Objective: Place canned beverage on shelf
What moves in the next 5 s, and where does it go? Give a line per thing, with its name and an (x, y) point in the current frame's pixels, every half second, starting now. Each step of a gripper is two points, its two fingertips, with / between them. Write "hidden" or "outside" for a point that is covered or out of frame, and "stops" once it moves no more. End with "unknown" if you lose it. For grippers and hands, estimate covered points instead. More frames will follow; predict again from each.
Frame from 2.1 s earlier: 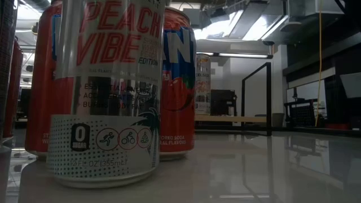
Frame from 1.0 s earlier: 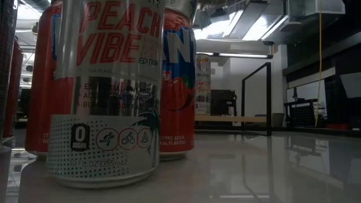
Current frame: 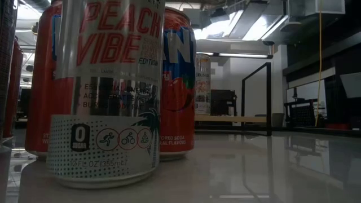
white Celsius Peach Vibe can: hidden (237, 14) (230, 45) (225, 74) (220, 90) (219, 92) stops
black robot gripper: outside outside (233, 34)/(228, 35) (227, 61)/(223, 61) (221, 77)/(218, 77) (220, 80)/(216, 79) stops

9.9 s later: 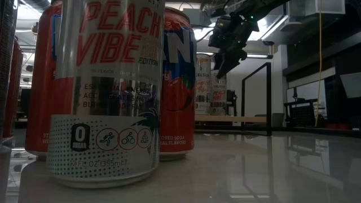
black robot gripper: (218, 79)/(214, 78) (218, 79)/(214, 78) (217, 78)/(214, 78) (217, 78)/(214, 77) (217, 78)/(212, 72) (215, 55)/(213, 54) (216, 42)/(217, 40) outside outside outside outside

